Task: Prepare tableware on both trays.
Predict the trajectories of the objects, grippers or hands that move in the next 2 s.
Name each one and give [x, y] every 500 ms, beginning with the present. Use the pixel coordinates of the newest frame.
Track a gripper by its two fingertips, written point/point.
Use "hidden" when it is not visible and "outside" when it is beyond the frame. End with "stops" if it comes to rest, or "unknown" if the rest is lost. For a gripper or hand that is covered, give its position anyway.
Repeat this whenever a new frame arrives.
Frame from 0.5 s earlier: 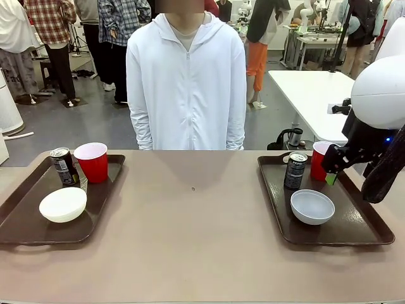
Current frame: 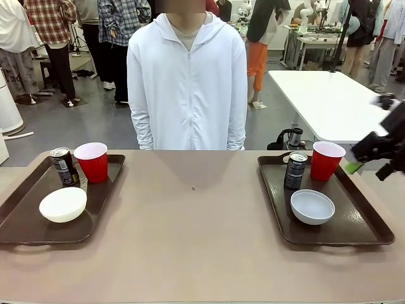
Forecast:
robot's right gripper: [379, 179]/[350, 171] [401, 195]/[388, 174] outside outside outside

